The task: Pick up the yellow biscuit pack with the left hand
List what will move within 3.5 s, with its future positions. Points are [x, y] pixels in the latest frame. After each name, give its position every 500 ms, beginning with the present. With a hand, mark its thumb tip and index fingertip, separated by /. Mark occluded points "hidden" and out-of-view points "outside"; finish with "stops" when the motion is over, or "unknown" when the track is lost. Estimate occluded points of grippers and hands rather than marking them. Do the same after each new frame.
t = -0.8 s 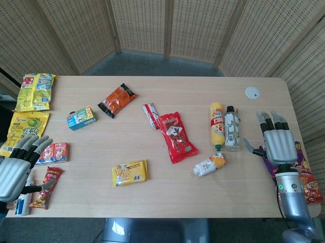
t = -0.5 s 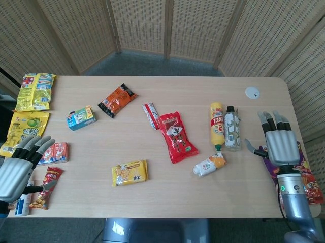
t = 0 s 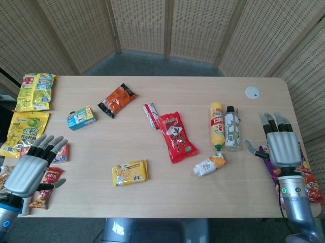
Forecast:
yellow biscuit pack: [130, 173] [130, 173] [130, 173] [130, 173] [132, 172] [131, 157] [120, 132] [112, 120]
left hand: [66, 180]/[67, 141] [94, 184]/[103, 150] [110, 189]/[119, 156] [122, 189]/[131, 158] [134, 187]/[141, 159] [134, 170]/[138, 142] [124, 147]/[125, 113] [115, 137]/[115, 100]
right hand: [246, 140]/[260, 113] [246, 141]/[260, 114] [250, 142]/[266, 115] [255, 143]/[271, 117] [259, 144]/[275, 118] [258, 145]/[273, 119] [255, 146]/[269, 119] [253, 147]/[268, 119]

